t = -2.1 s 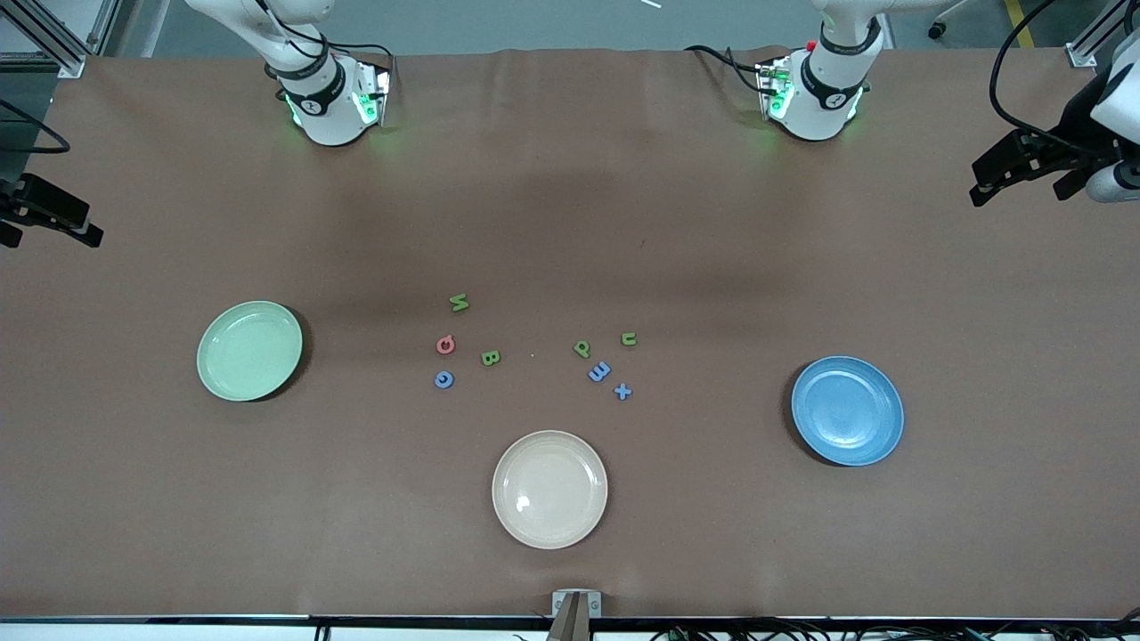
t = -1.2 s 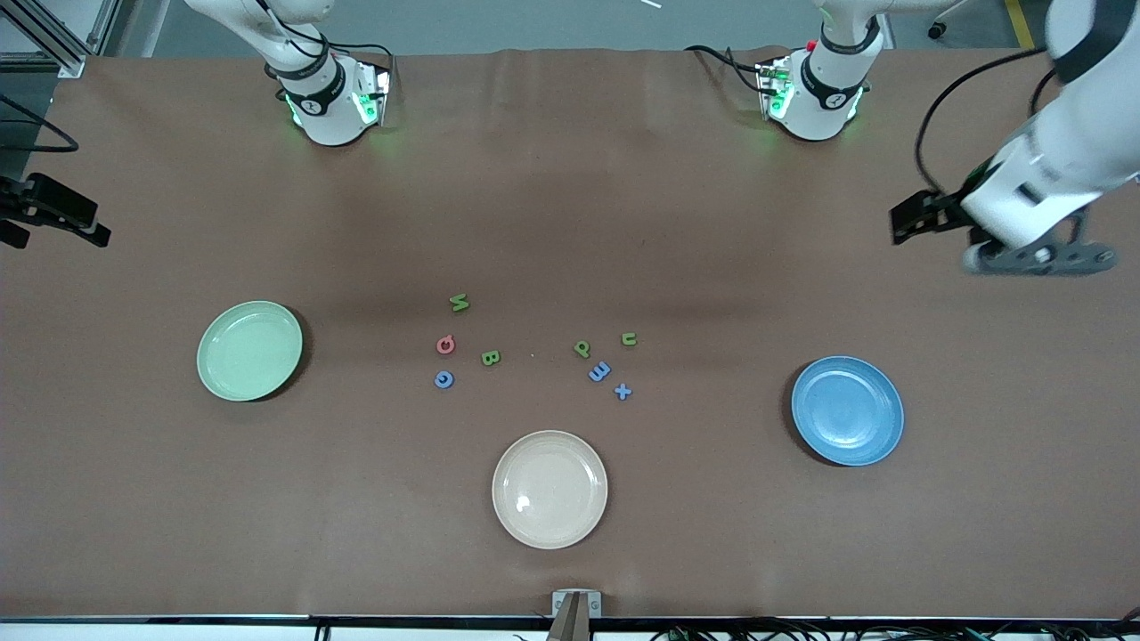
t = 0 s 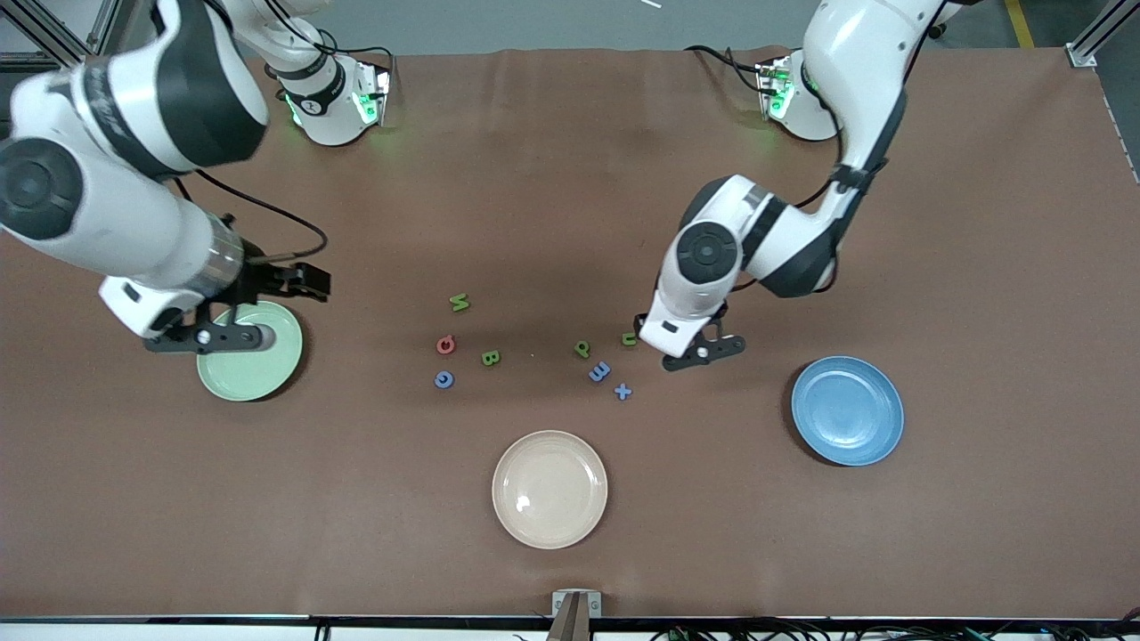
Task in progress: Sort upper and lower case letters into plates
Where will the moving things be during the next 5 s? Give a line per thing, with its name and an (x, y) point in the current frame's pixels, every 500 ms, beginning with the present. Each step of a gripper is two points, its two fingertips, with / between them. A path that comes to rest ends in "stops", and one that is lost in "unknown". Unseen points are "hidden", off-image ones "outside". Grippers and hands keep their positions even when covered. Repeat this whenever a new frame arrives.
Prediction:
green letter u: (629, 338) hidden hidden hidden hidden hidden hidden hidden hidden (857, 406) (857, 406)
robot's left gripper: (652, 335)/(697, 322) (621, 341)/(657, 333) (615, 344)/(645, 338) (622, 344)/(639, 340) (650, 357)/(663, 354) (774, 383)/(786, 375) (855, 405)/(865, 395) (852, 416)/(874, 390) (780, 417)/(814, 385) (686, 407)/(717, 377) (628, 408)/(651, 382)
robot's right gripper: (258, 297)/(322, 294) (362, 345)/(417, 343) (397, 372)/(445, 370) (426, 365)/(471, 361) (423, 376)/(466, 372) (428, 381)/(463, 378) (433, 382)/(456, 380) (433, 384)/(450, 383) (373, 377)/(391, 376) (262, 351)/(281, 347) (256, 337)/(273, 332)

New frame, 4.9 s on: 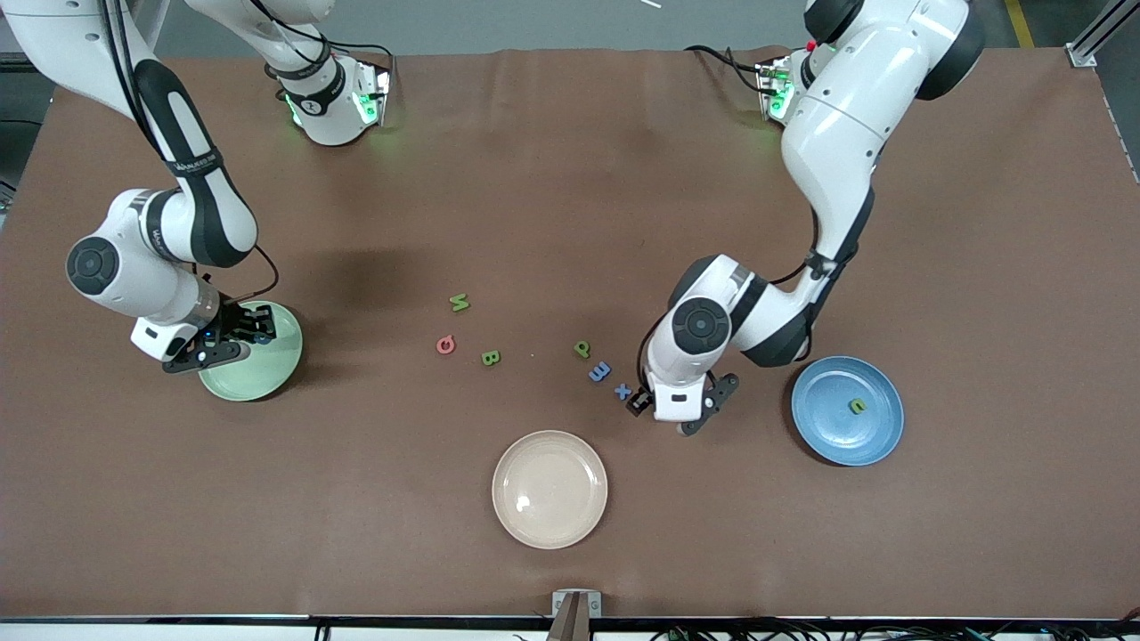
blue letter x: (622, 390) hidden hidden hidden hidden hidden hidden hidden (828, 417) stops
robot's left gripper: (638, 406)/(663, 380) (615, 403)/(634, 382) (618, 398)/(630, 385) (644, 411)/(653, 400) (752, 424)/(762, 414) (814, 418)/(826, 410) (825, 424)/(844, 408) (772, 419)/(806, 387) (654, 395)/(685, 360) (604, 402)/(631, 365) (583, 393)/(609, 358)
robot's right gripper: (255, 339)/(272, 335) (256, 338)/(272, 334) (262, 337)/(278, 333) (250, 336)/(286, 328) (259, 323)/(307, 312) (342, 322)/(391, 311) (432, 355)/(478, 336) (464, 359)/(507, 341) (470, 360)/(511, 344) (475, 365)/(509, 351) (480, 366)/(506, 356)

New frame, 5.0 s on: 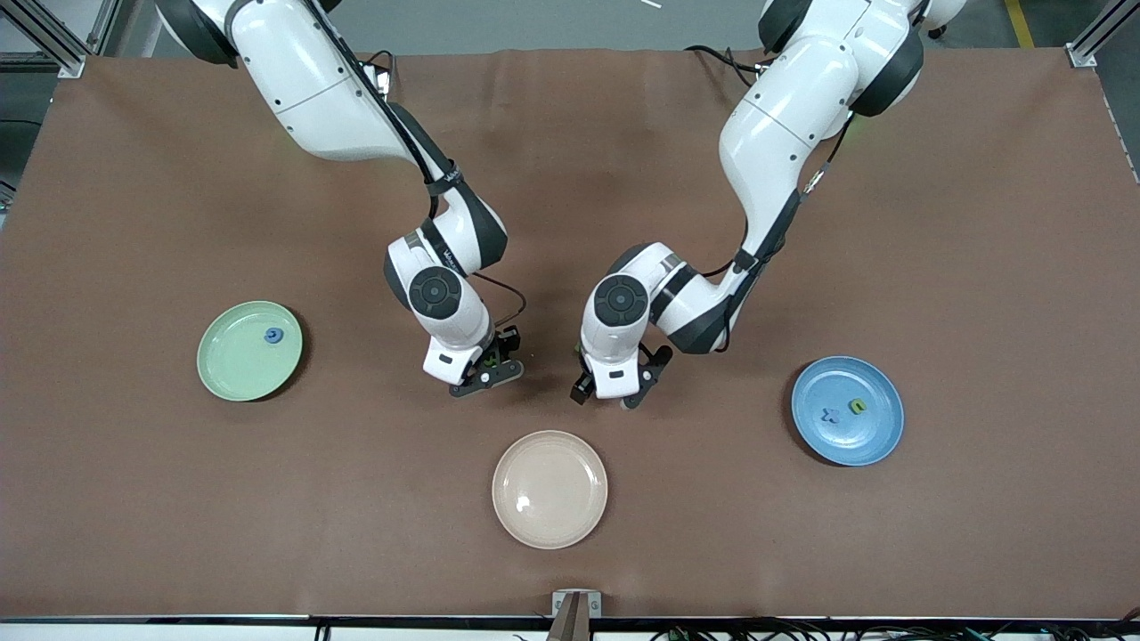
robot's left gripper: (584, 394)/(609, 359) (586, 386)/(606, 359) (594, 380)/(606, 364) (649, 414)/(660, 396) (752, 426)/(763, 408) (833, 411)/(845, 394) (830, 408)/(853, 377) (769, 399)/(799, 361) (654, 387)/(682, 349) (588, 373)/(611, 342) (579, 362)/(598, 338)
robot's right gripper: (480, 366)/(506, 356) (484, 366)/(501, 359) (481, 367)/(497, 361) (395, 363)/(413, 359) (266, 346)/(284, 342) (241, 347)/(257, 343) (242, 348)/(258, 343) (243, 338)/(259, 333) (238, 335)/(265, 327) (250, 329)/(297, 317) (340, 320)/(389, 320)

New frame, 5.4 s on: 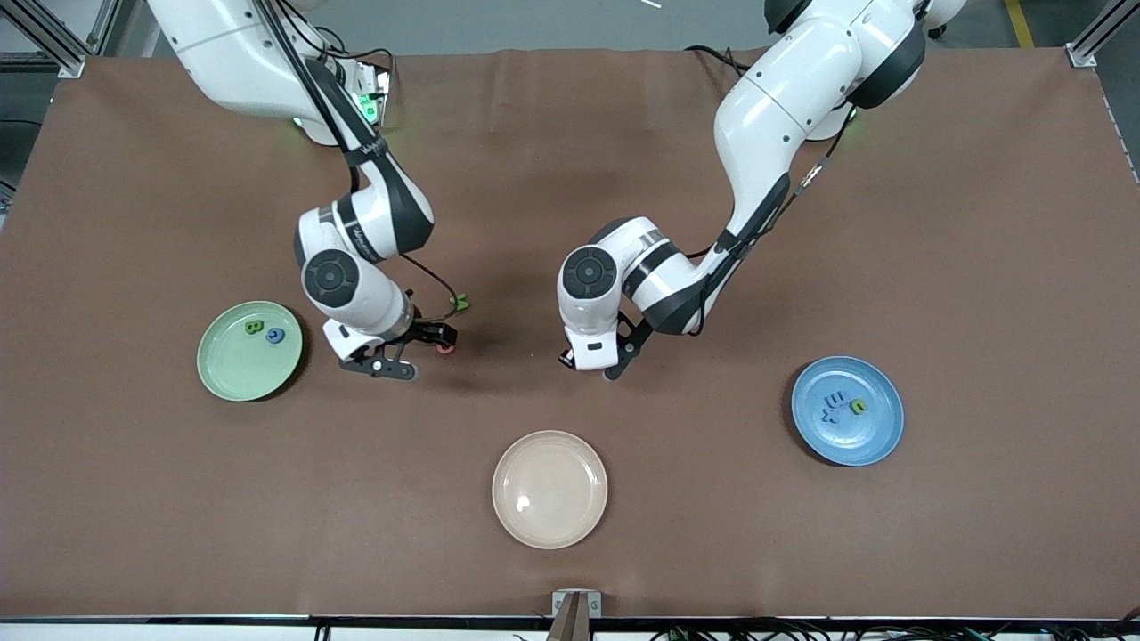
red letter Q: (445, 344) (445, 344) (445, 344) (445, 344) hidden hidden hidden (249, 365) (259, 369) (265, 370) hidden
robot's left gripper: (579, 360)/(597, 336) (578, 357)/(596, 334) (575, 354)/(592, 332) (575, 353)/(589, 336) (584, 362)/(592, 351) (664, 407)/(671, 395) (767, 410)/(777, 399) (857, 406)/(867, 395) (874, 407)/(886, 395) (872, 424)/(906, 388) (899, 408)/(951, 382)
robot's right gripper: (400, 335)/(445, 342) (428, 340)/(469, 347) (434, 342)/(464, 346) (440, 346)/(458, 349) (434, 350)/(451, 353) (340, 346)/(359, 347) (237, 354)/(255, 352) (245, 369)/(263, 365) (254, 371)/(271, 367) (244, 373)/(280, 364) (287, 324)/(338, 314)

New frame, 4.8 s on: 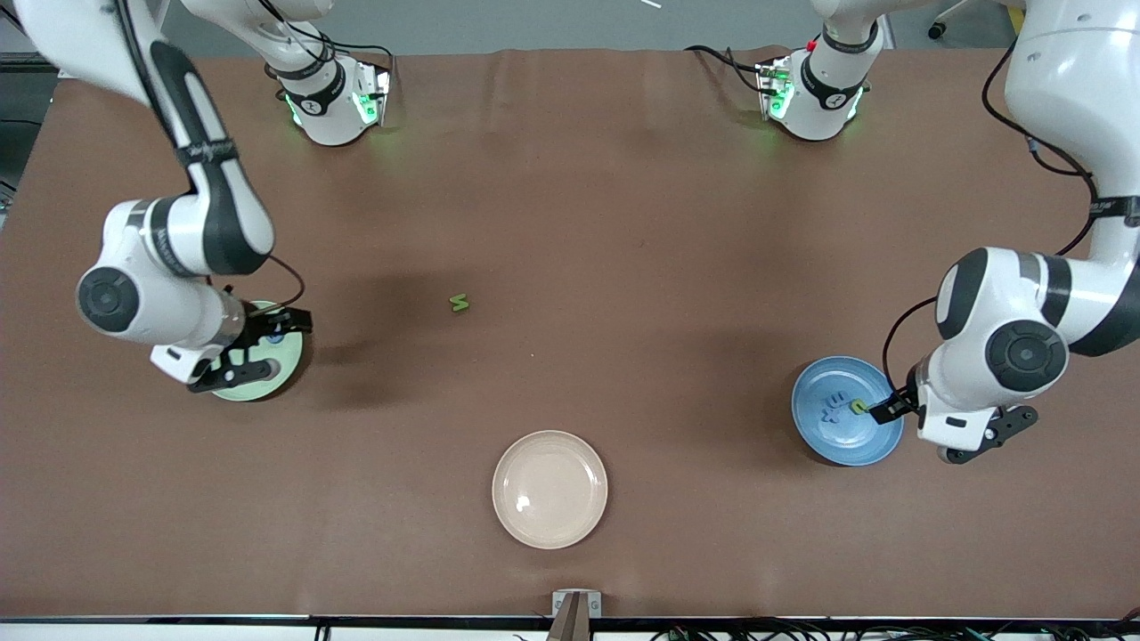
green letter N: (460, 303) hidden hidden hidden (460, 303) hidden hidden hidden hidden hidden (236, 360)
robot's left gripper: (884, 411)/(931, 382) (936, 396)/(994, 367) (973, 355)/(1046, 337) (980, 341)/(1058, 330) (986, 328)/(1066, 318) (982, 309)/(1062, 302) (979, 298)/(1061, 293) (983, 292)/(1066, 287) (983, 260)/(1065, 257) (990, 230)/(1071, 227) (965, 224)/(1043, 224)
robot's right gripper: (257, 342)/(305, 330) (351, 303)/(402, 298) (422, 307)/(468, 300) (440, 317)/(482, 302) (440, 314)/(477, 300) (447, 310)/(469, 302) (448, 308)/(464, 302) (372, 305)/(390, 300) (217, 330)/(235, 322) (220, 358)/(237, 350) (225, 367)/(241, 360)

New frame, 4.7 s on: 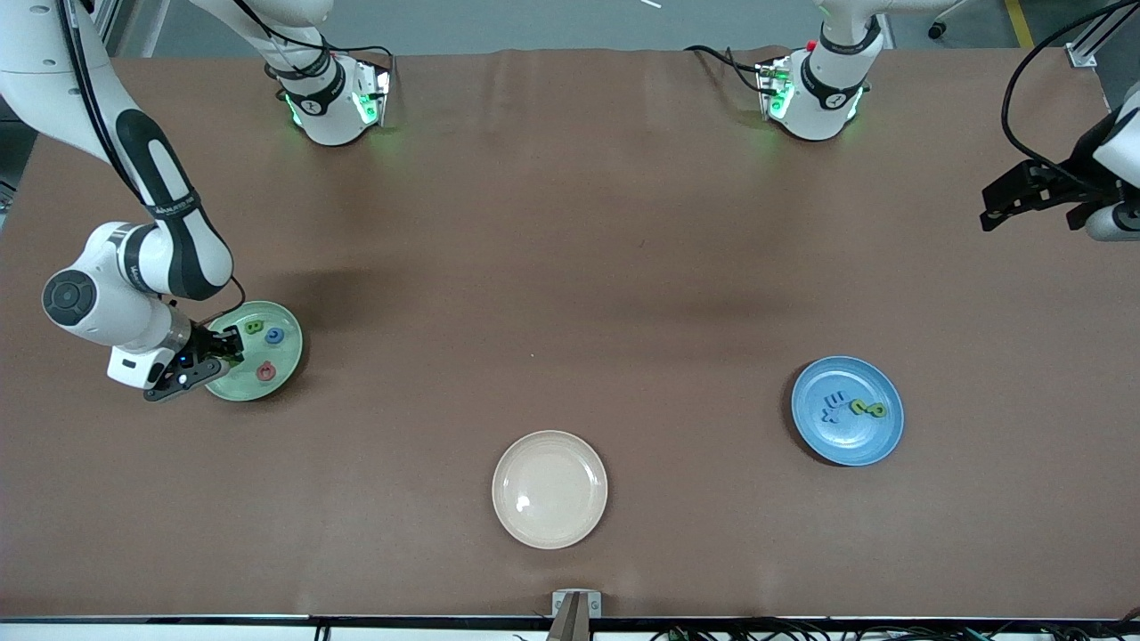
robot's left gripper: (986, 226)/(1065, 224) (956, 218)/(1034, 219) stops
robot's right gripper: (223, 365)/(239, 358) (228, 367)/(244, 359) (220, 371)/(252, 356) (207, 353)/(255, 354) (191, 322)/(247, 326) (118, 263)/(186, 268) (73, 230)/(147, 237) (63, 228)/(138, 235) (48, 230)/(122, 237) (27, 227)/(102, 235) (28, 227)/(104, 235)

